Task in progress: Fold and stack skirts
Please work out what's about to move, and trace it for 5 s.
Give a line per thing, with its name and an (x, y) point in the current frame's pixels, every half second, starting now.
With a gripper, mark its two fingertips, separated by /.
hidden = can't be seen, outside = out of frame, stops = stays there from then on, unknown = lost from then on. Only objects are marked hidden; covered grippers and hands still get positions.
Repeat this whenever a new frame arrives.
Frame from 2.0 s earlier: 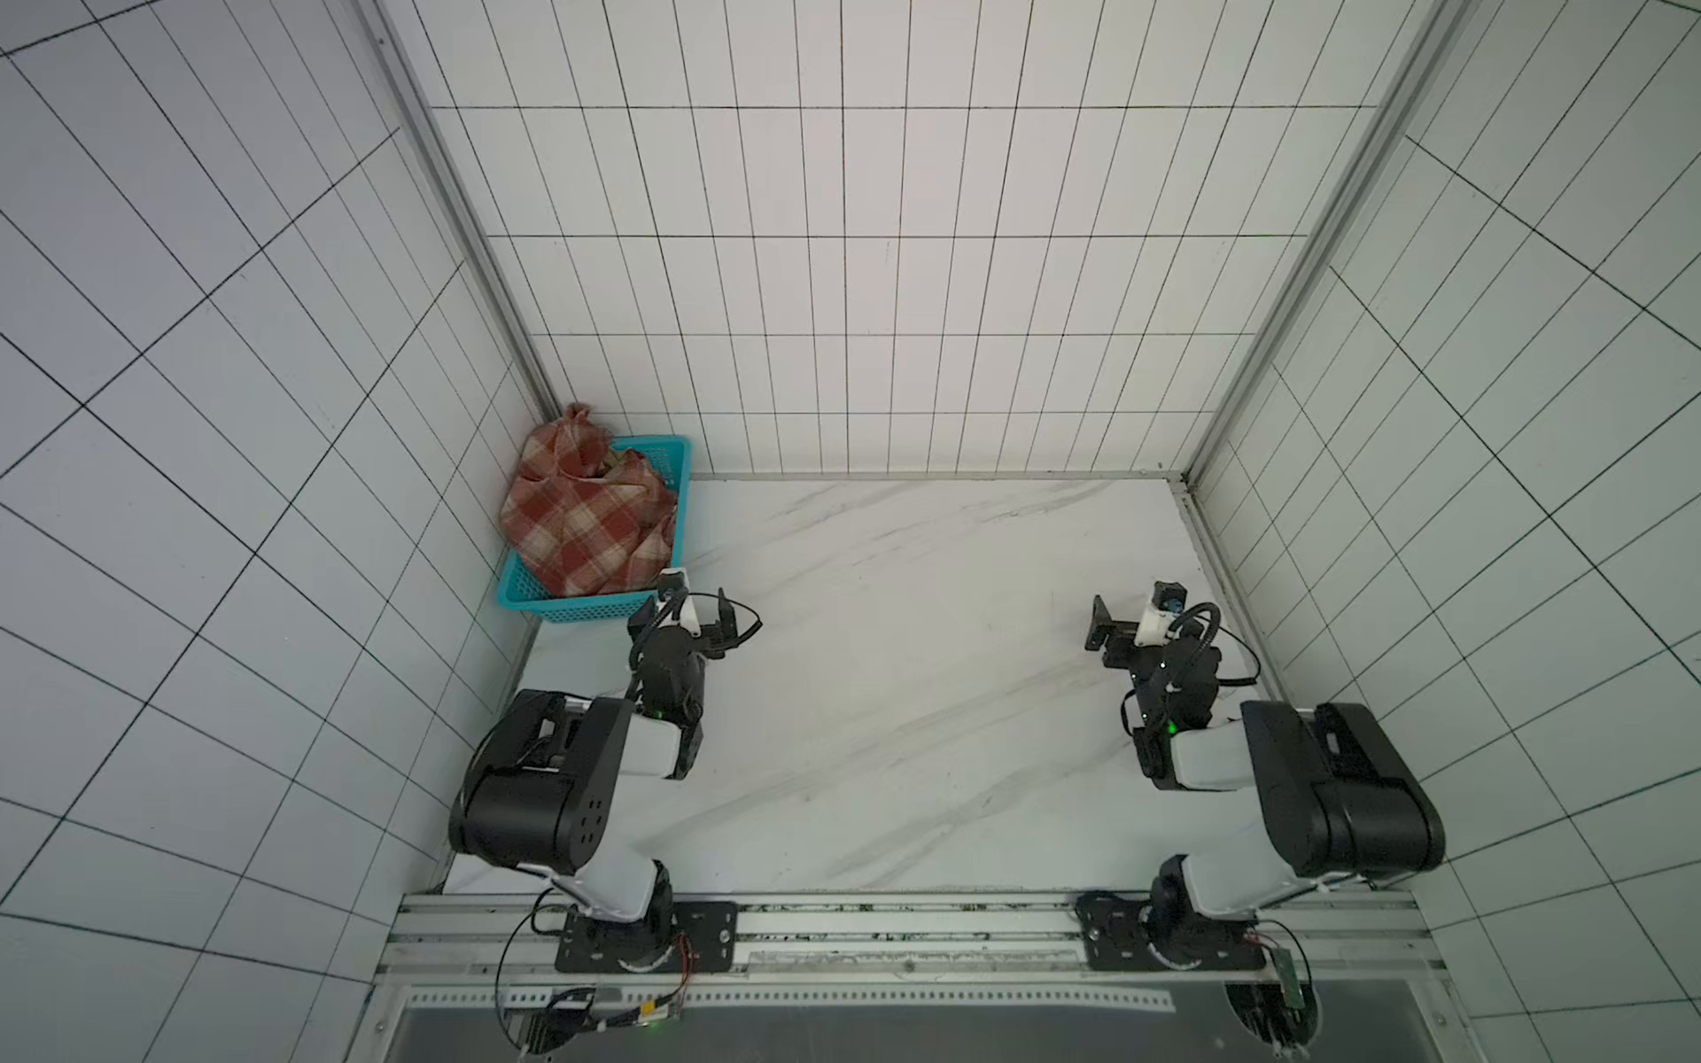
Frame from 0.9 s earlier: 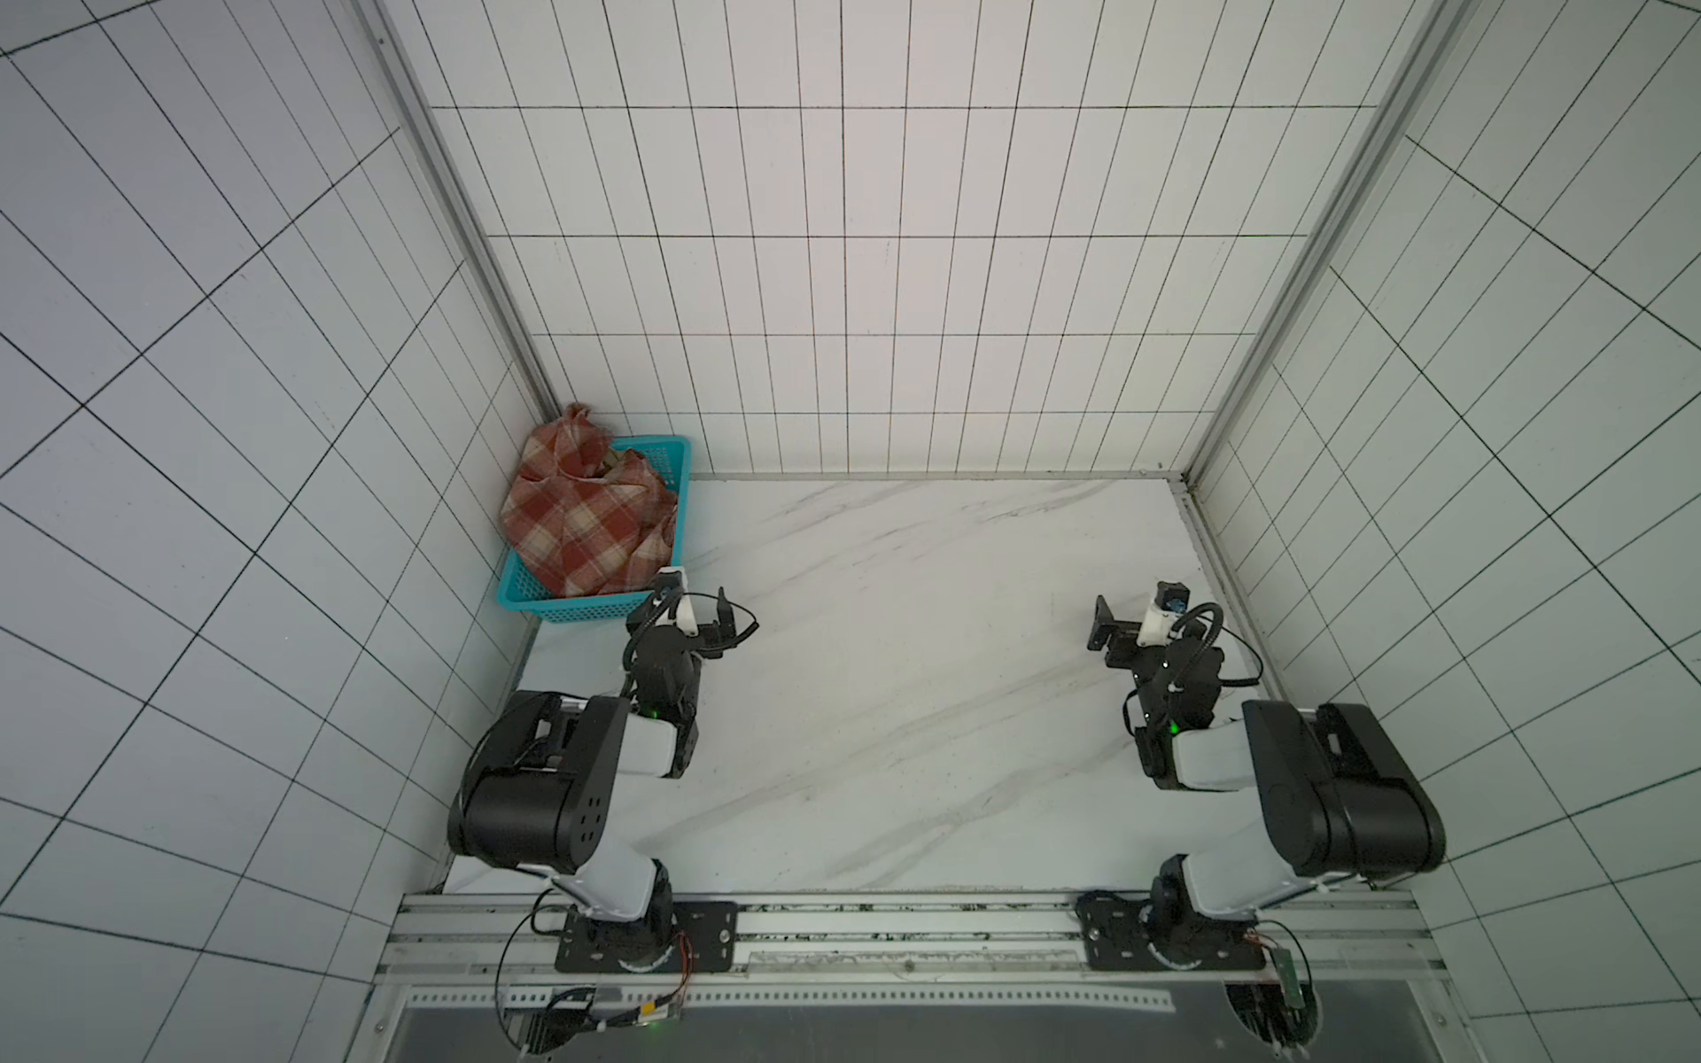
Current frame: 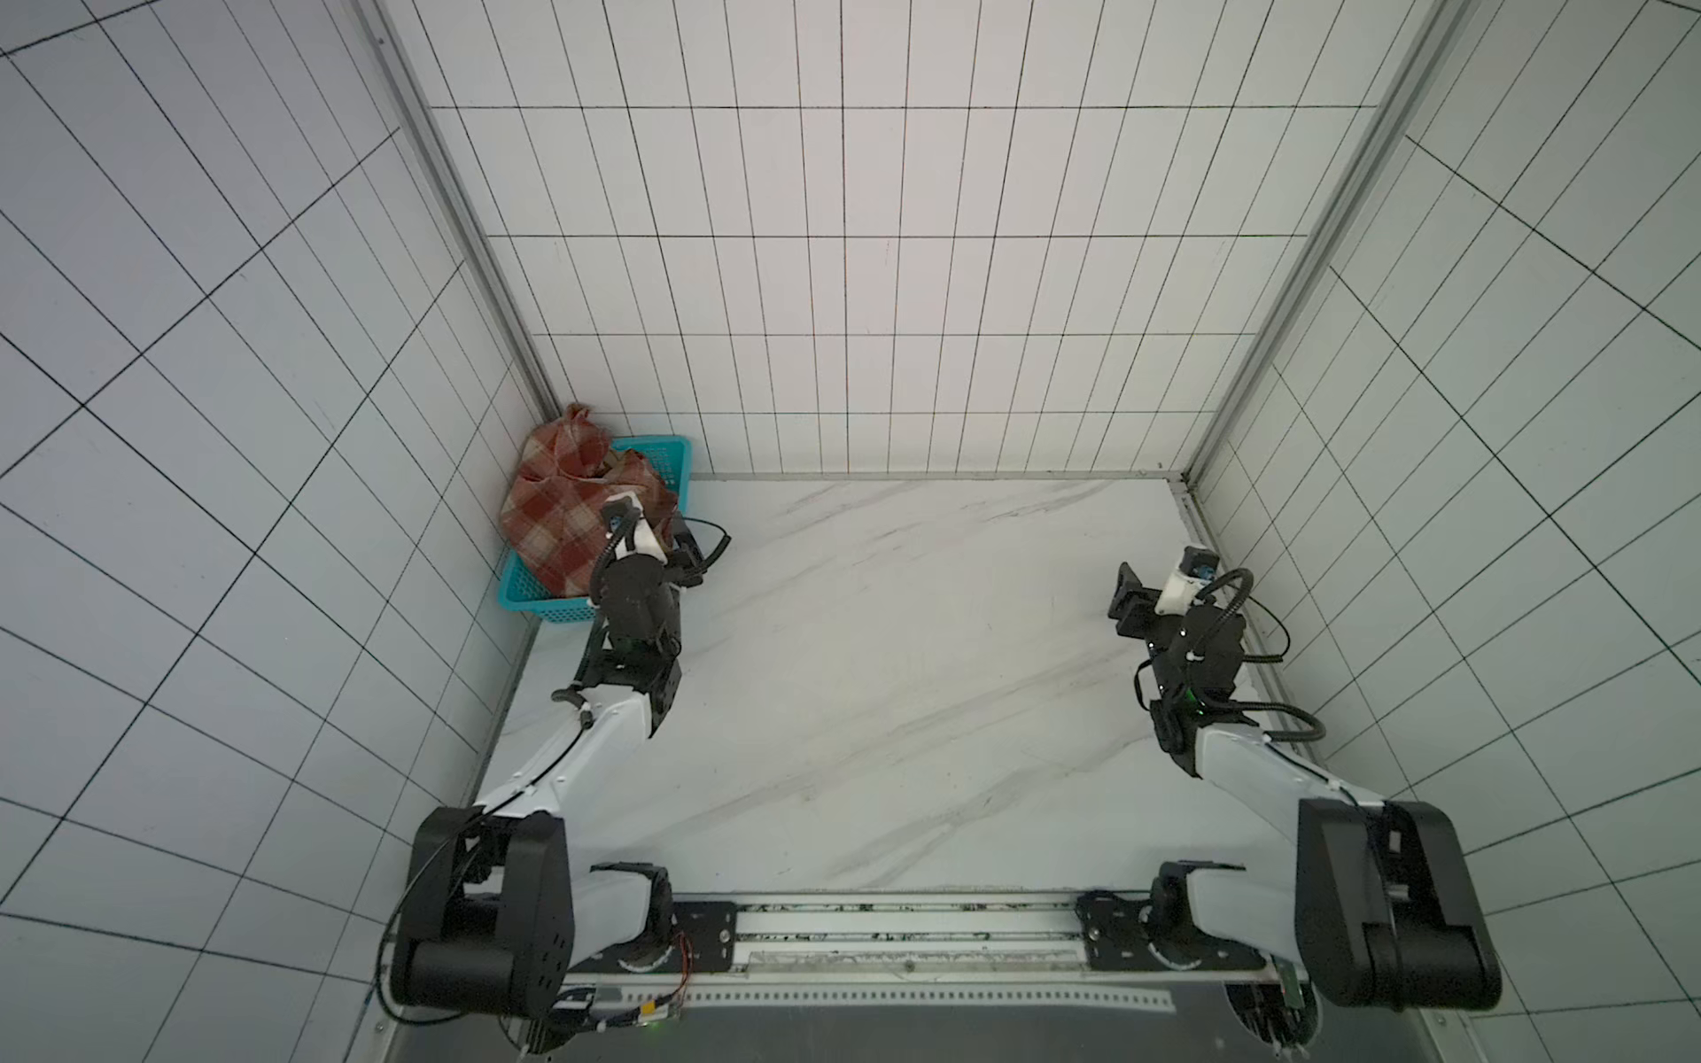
red plaid skirt: (585, 510) (585, 510) (585, 510) (585, 510) (587, 510) (587, 510) (587, 510) (588, 510) (593, 497) (617, 447) (687, 432)
robot's left gripper: (627, 528)/(676, 514) (576, 492)/(614, 465) (600, 509)/(633, 484) (613, 520)/(636, 504) (625, 517)/(625, 516) (626, 508)/(661, 486) (621, 514)/(651, 498) (627, 513)/(627, 513) (598, 426)/(599, 426) (580, 305)/(581, 305) (594, 149)/(595, 149)
robot's right gripper: (1123, 564)/(1173, 573) (1083, 541)/(1125, 550) (1063, 531)/(1102, 539) (1055, 530)/(1090, 538) (1054, 531)/(1088, 539) (1045, 531)/(1079, 538) (1042, 515)/(1075, 522) (1042, 518)/(1073, 525) (1055, 485)/(1087, 492) (1061, 470)/(1093, 476) (1071, 465)/(1103, 469)

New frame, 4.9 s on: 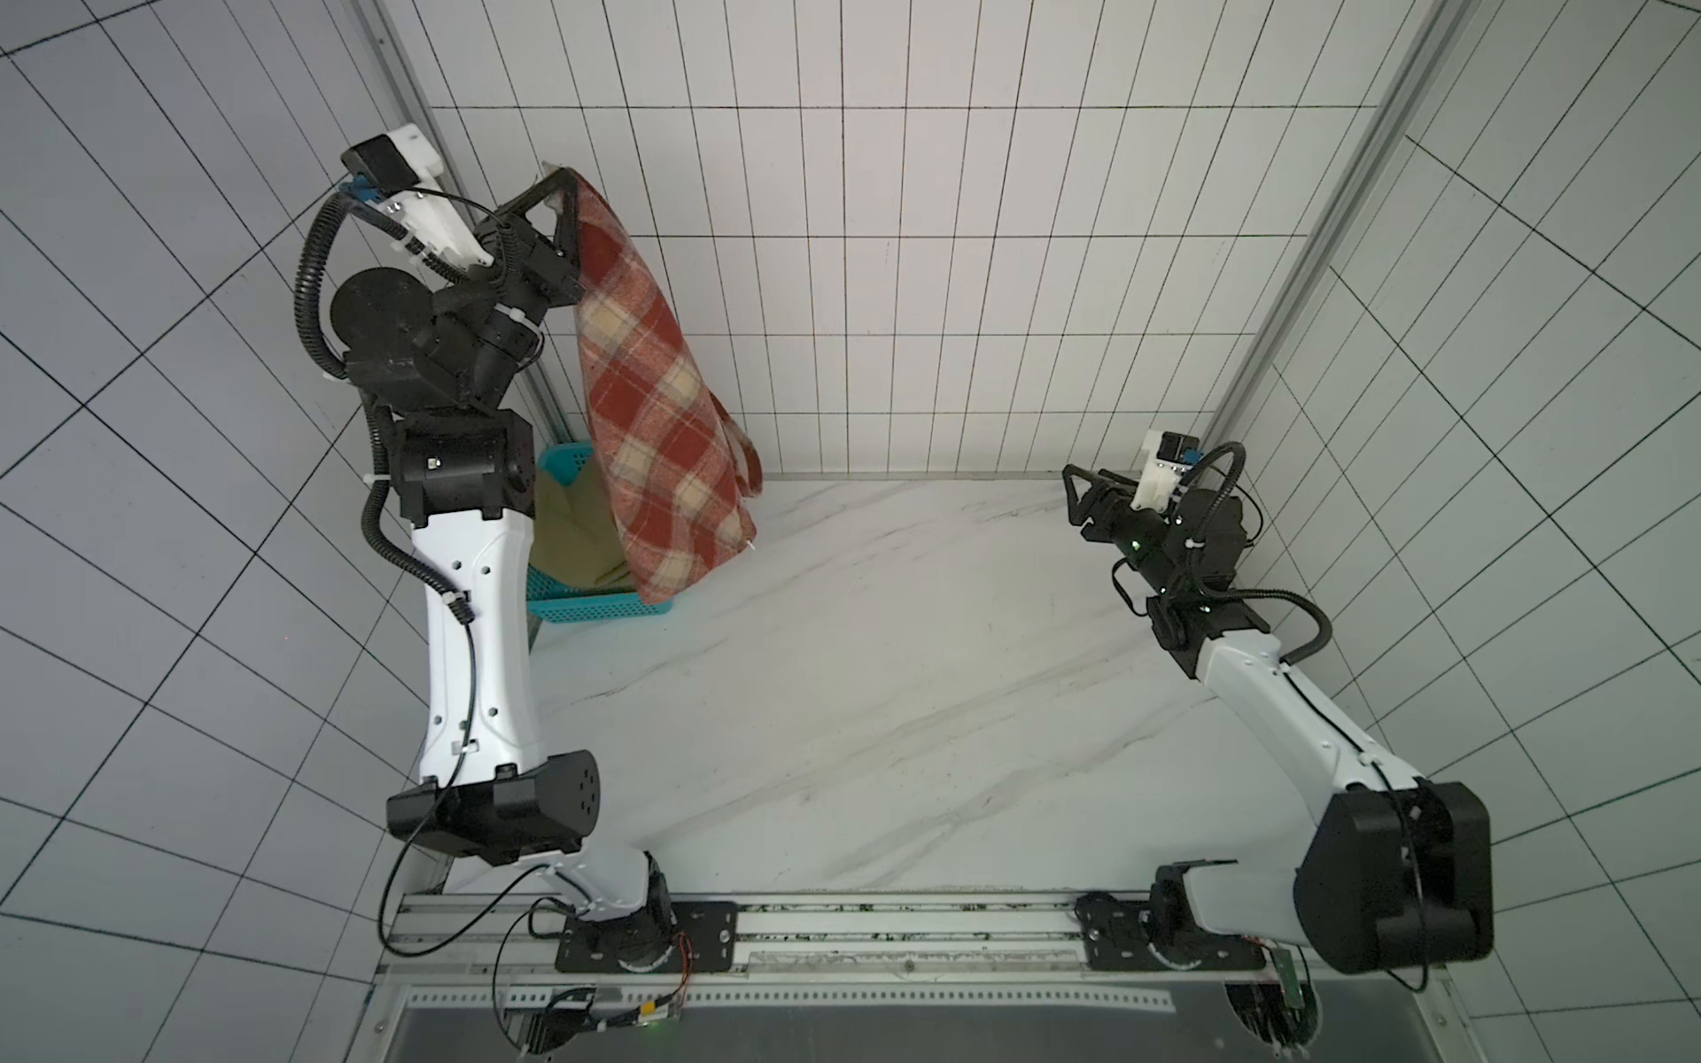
red plaid skirt: (656, 420) (771, 465) (917, 468) (909, 593) (880, 625) (880, 625) (880, 623) (886, 618) (916, 600) (946, 582) (960, 574)
robot's left gripper: (571, 173)/(572, 173) (750, 178)/(750, 178) (911, 340)/(911, 340) (830, 615)/(830, 615) (786, 684)/(817, 677) (778, 752)/(815, 739) (777, 768)/(812, 755) (788, 749)/(789, 749) (769, 719)/(798, 709) (765, 704)/(799, 690) (772, 649)/(798, 635)
robot's right gripper: (1066, 467)/(1098, 472) (1087, 461)/(1121, 464) (1088, 470)/(1123, 473) (1047, 501)/(1077, 504) (1010, 557)/(1050, 562) (987, 579)/(1029, 586) (976, 575)/(1012, 583) (989, 561)/(991, 561) (1004, 460)/(1006, 460) stops

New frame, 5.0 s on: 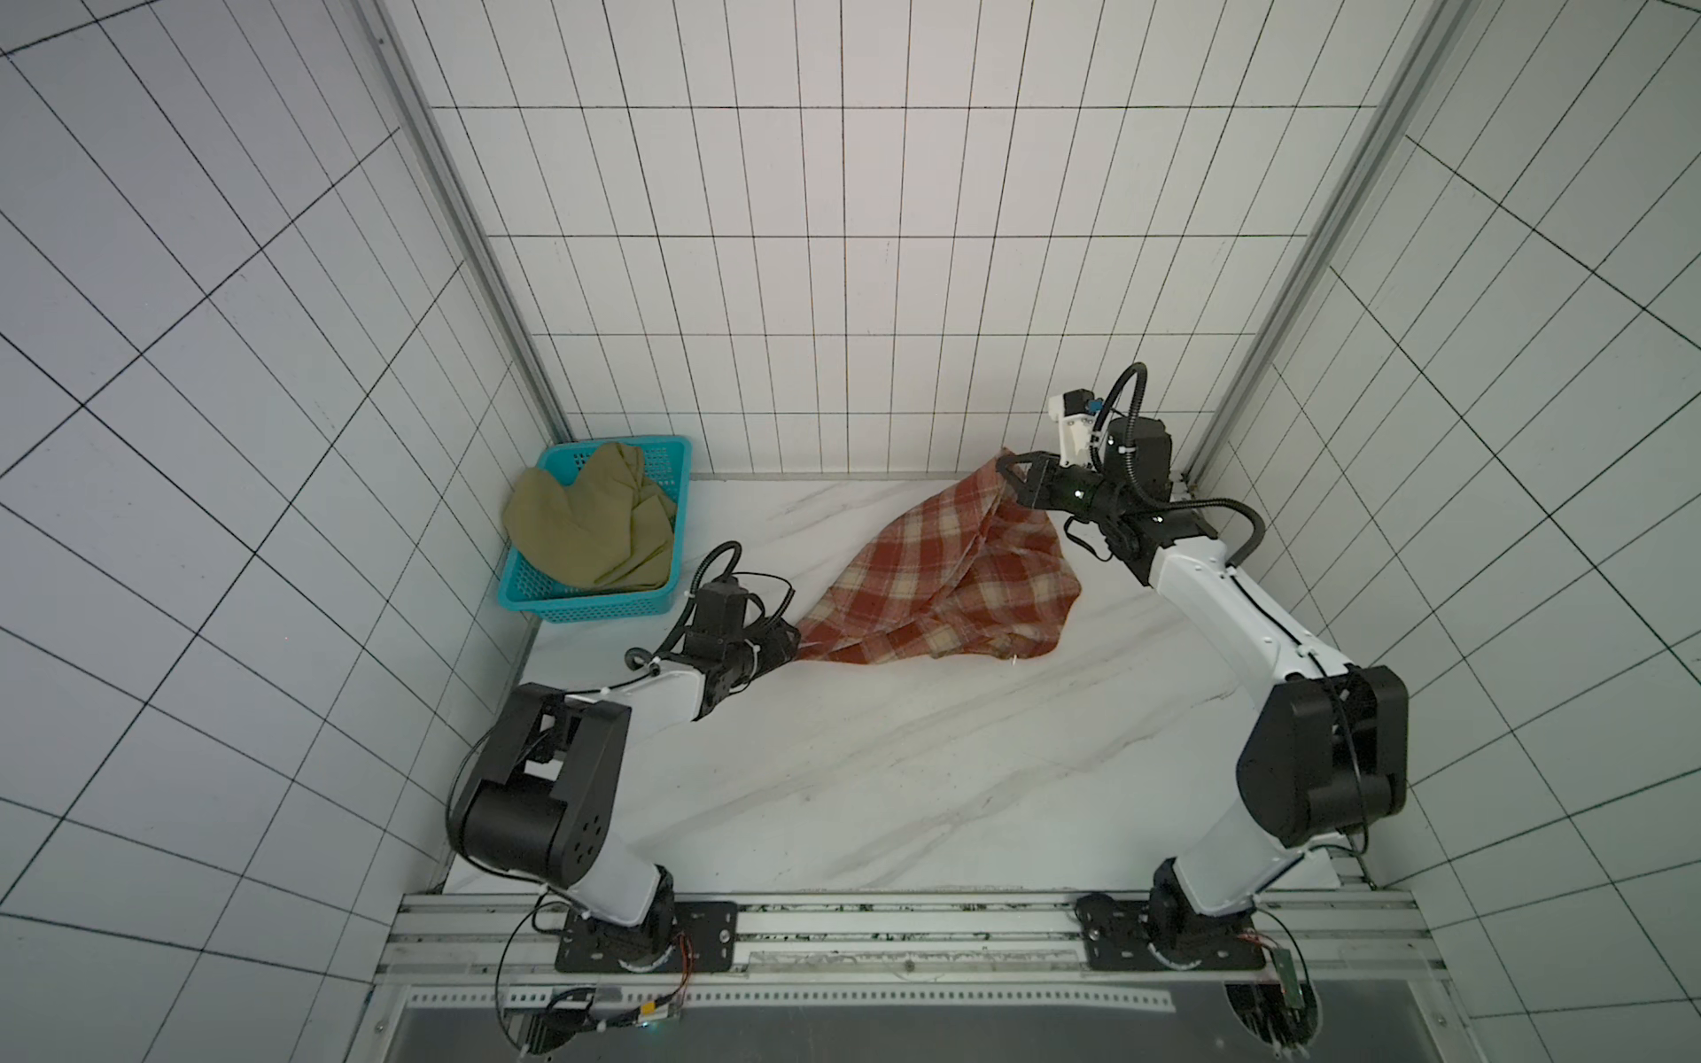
red plaid skirt: (960, 574) (957, 574) (938, 550) (902, 520) (896, 553) (898, 653) stops
robot's left gripper: (772, 649)/(798, 635) (785, 651)/(786, 651) (732, 516)/(732, 516) (667, 446)/(667, 446) (615, 444)/(615, 444) (714, 539)/(714, 538) (721, 535)/(745, 521) (771, 720)/(798, 711) (789, 803)/(806, 798) (793, 782)/(818, 775) (809, 757)/(824, 754)
robot's right gripper: (999, 461)/(1001, 462) (998, 464)/(1000, 464) (1068, 432)/(1070, 433) (1112, 411)/(1114, 411) (1166, 432)/(1169, 431) (1073, 519)/(1077, 521) (1050, 517)/(1080, 531) (1013, 621)/(1046, 628) (993, 727)/(1028, 734) (996, 748)/(1033, 757) (1000, 753)/(1033, 761)

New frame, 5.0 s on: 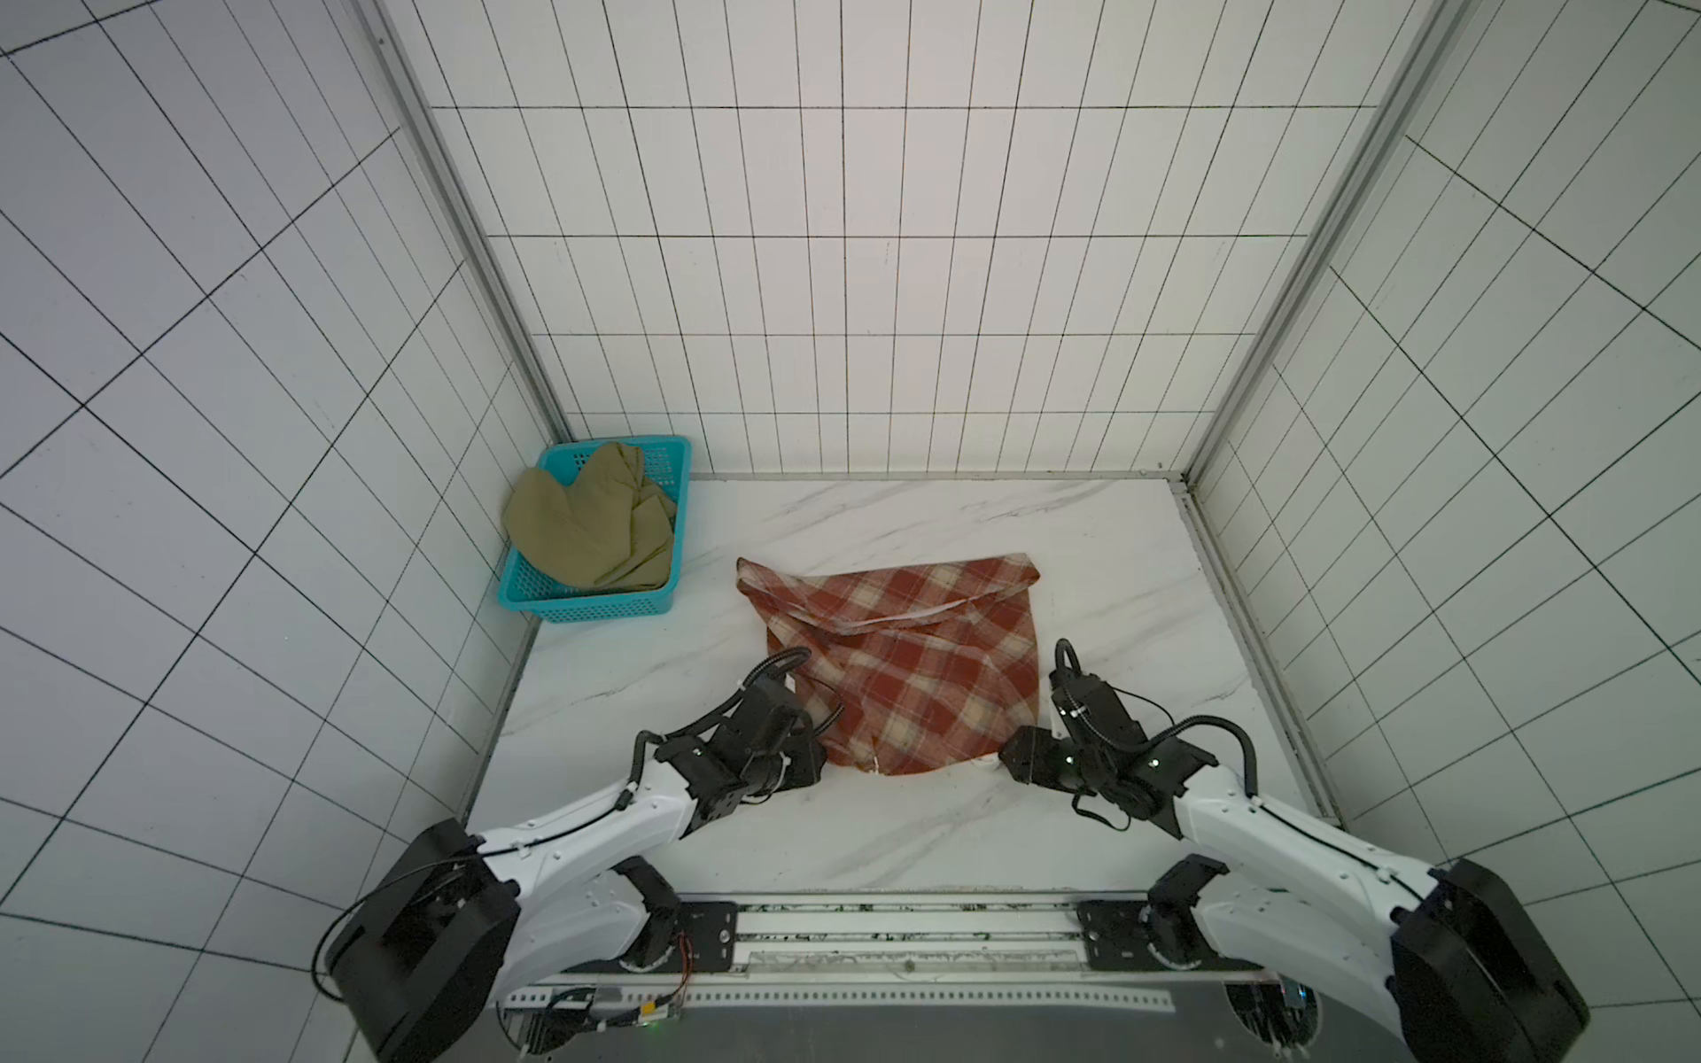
red plaid skirt: (898, 659) (898, 657) (898, 658) (898, 657) (898, 656) (893, 648) (885, 638) (880, 619) (864, 524) (866, 587) (906, 489)
robot's left gripper: (809, 757)/(824, 754) (808, 734)/(828, 730) (793, 722)/(813, 716) (795, 741)/(821, 735) (810, 760)/(831, 755) (790, 636)/(791, 636) (763, 623)/(764, 623) (776, 597)/(777, 596) (734, 479)/(734, 479) (728, 446)/(729, 446) (765, 420)/(765, 419)
robot's right gripper: (1000, 753)/(1033, 761) (1007, 756)/(1043, 764) (1007, 755)/(1041, 761) (1022, 741)/(1025, 742) (1013, 718)/(1016, 719) (1020, 632)/(1023, 632) (1038, 627)/(1041, 626) (1036, 598)/(1040, 597) (1058, 525)/(1061, 524) (1055, 479)/(1058, 478) (1084, 437)/(1087, 437)

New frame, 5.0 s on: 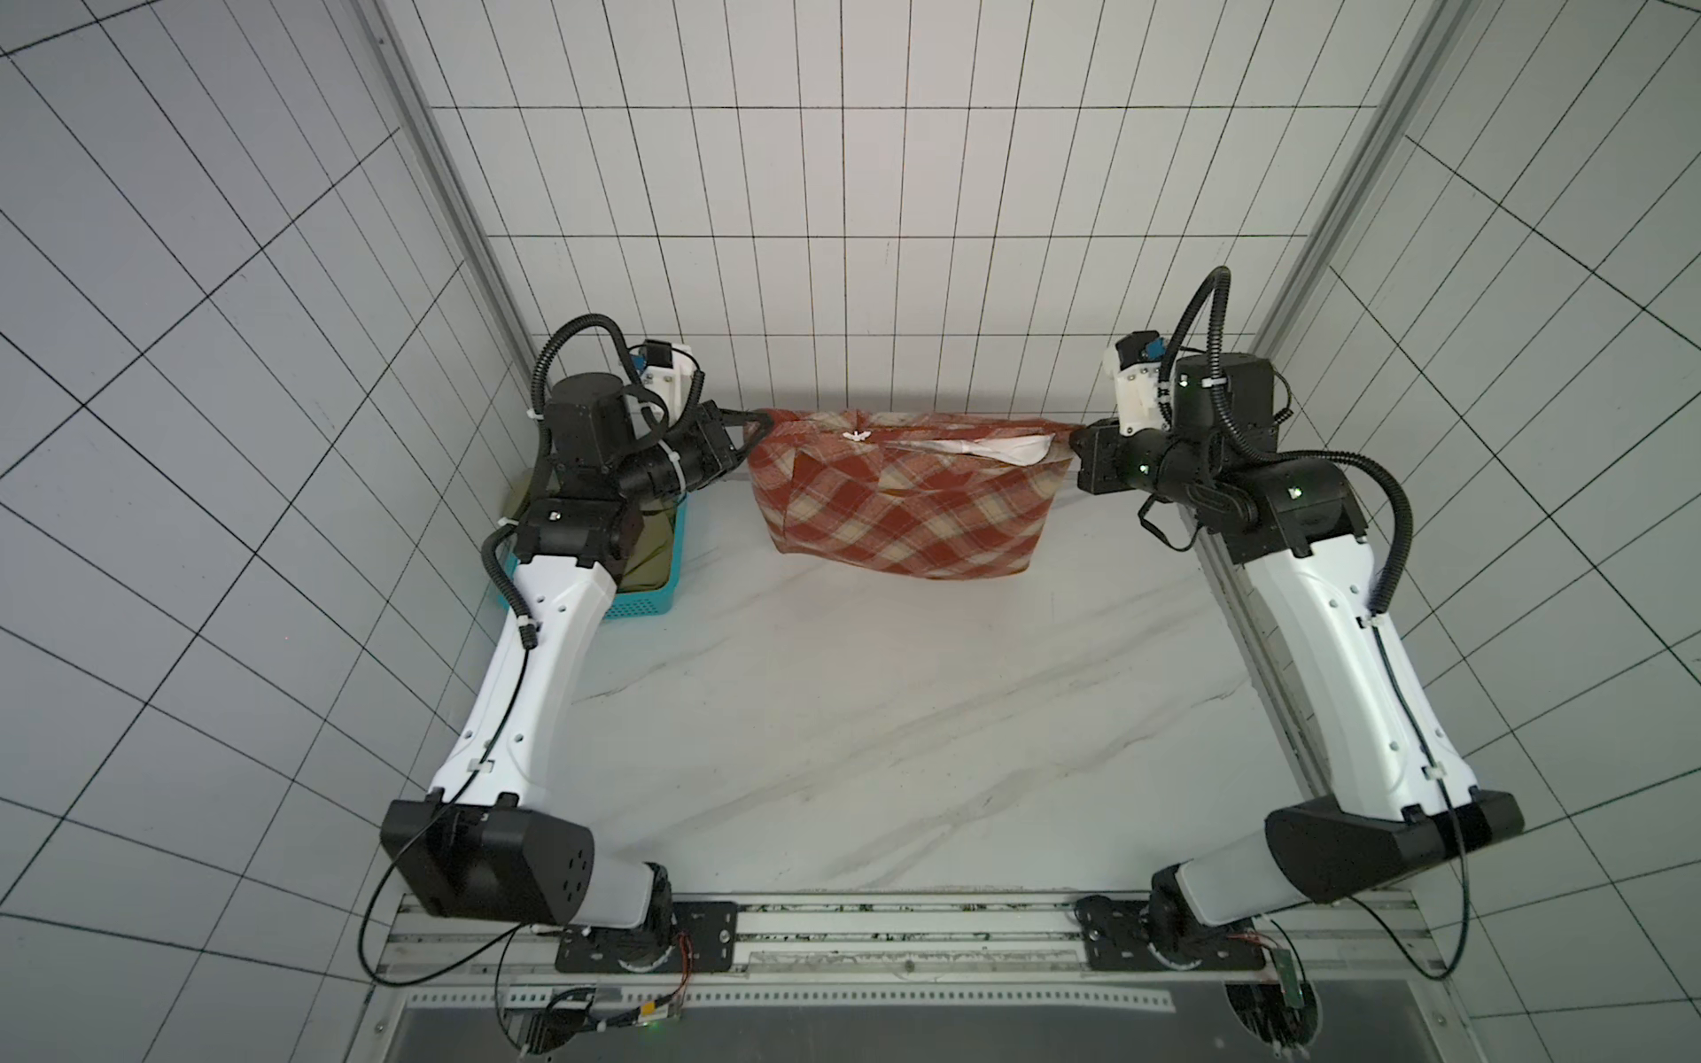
red plaid skirt: (906, 489) (898, 619) (896, 646) (896, 646) (896, 646) (896, 646) (896, 646) (889, 642) stops
robot's left gripper: (765, 420)/(765, 419) (779, 642)/(780, 641) (807, 655)/(828, 649) (870, 686)/(892, 685) (824, 778)/(851, 773) (820, 787)/(864, 783) (810, 766)/(852, 763) (786, 750)/(802, 747) (779, 752)/(795, 749) (770, 747)/(785, 744) (767, 745)/(781, 742)
robot's right gripper: (1084, 437)/(1087, 437) (1049, 641)/(1052, 641) (1016, 637)/(1020, 638) (992, 627)/(1028, 627) (1007, 624)/(1046, 622) (995, 626)/(1032, 623) (990, 622)/(1026, 619) (992, 623)/(1023, 622) (983, 631)/(1016, 626) (992, 651)/(1023, 643) (992, 672)/(1014, 666)

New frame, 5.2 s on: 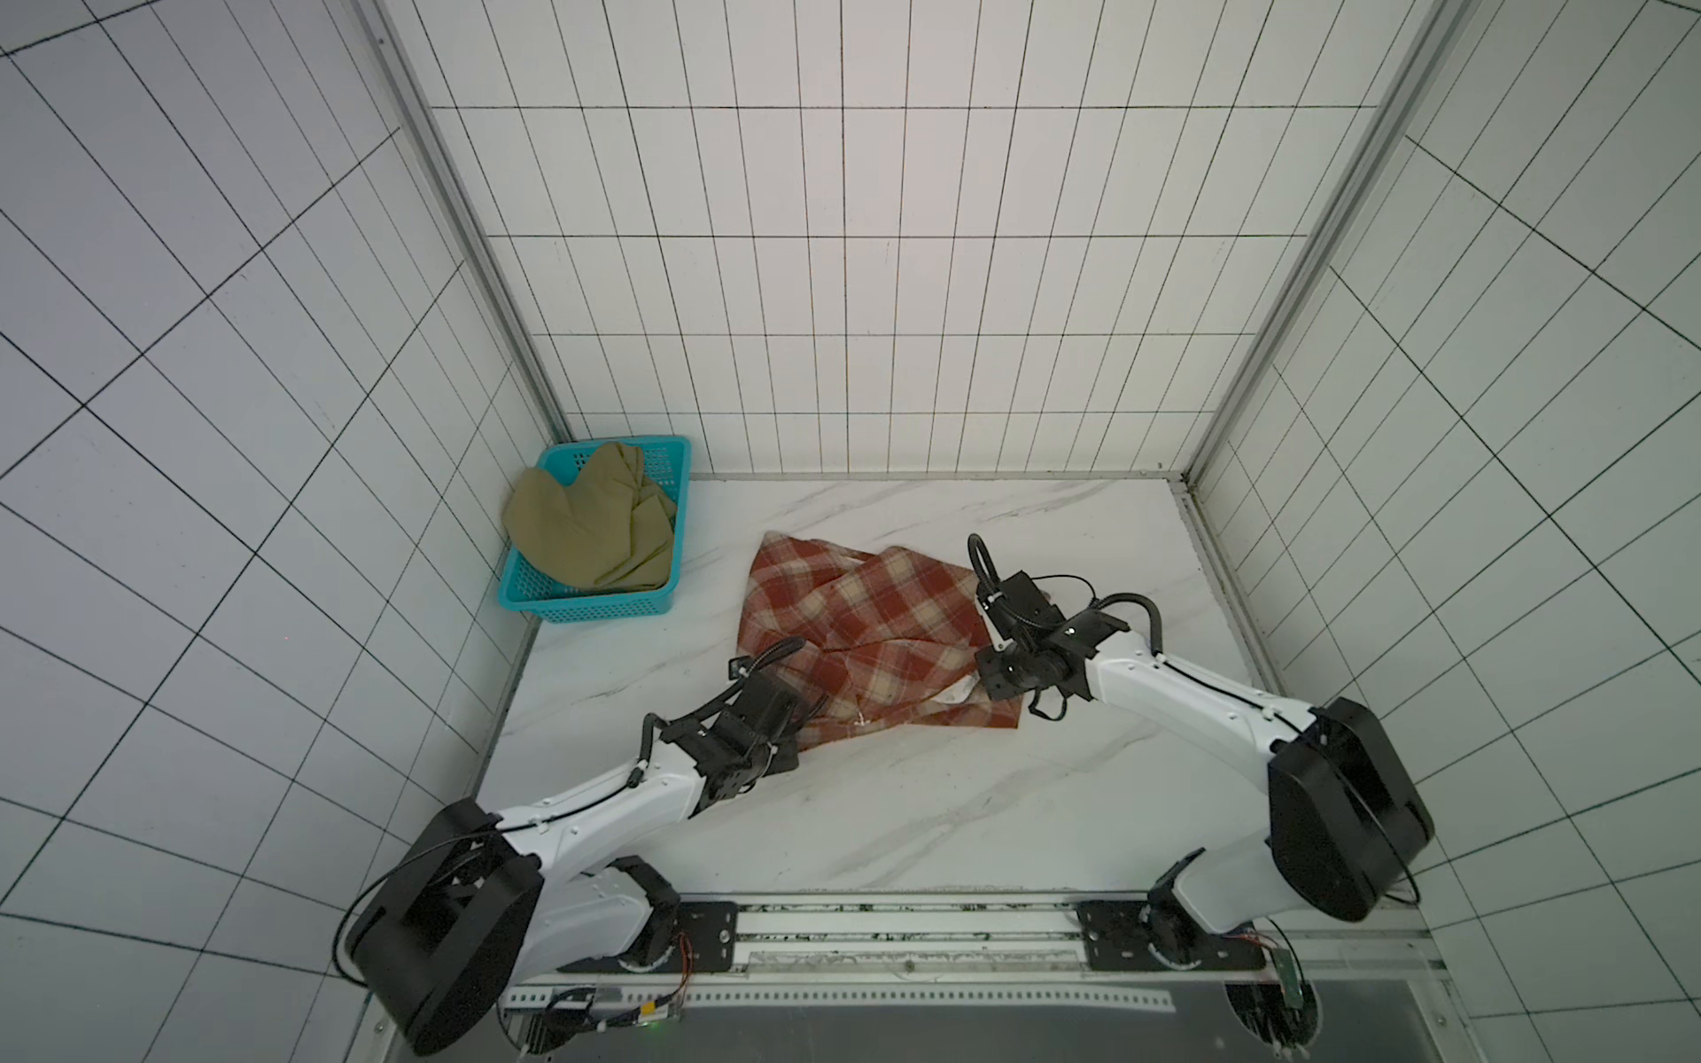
red plaid skirt: (880, 638) (877, 638) (878, 630) (884, 590) (888, 555) (878, 588) (866, 630) (861, 654) (858, 657) (863, 646) (877, 609)
robot's left gripper: (766, 744)/(779, 741) (760, 740)/(771, 737) (764, 731)/(764, 731) (738, 544)/(738, 544) (709, 504)/(709, 504) (707, 512)/(707, 512) (732, 554)/(733, 554) (726, 554)/(726, 554) (728, 558)/(728, 558) (725, 559)/(725, 559) (710, 462)/(710, 462)
robot's right gripper: (990, 673)/(1009, 666) (988, 669)/(1001, 665) (990, 668)/(993, 667) (1016, 527)/(1019, 526) (1034, 513)/(1037, 513) (997, 561)/(999, 561) (971, 648)/(974, 647) (985, 658)/(987, 657) (987, 673)/(989, 672) (990, 672)/(993, 671) (1032, 506)/(1035, 506)

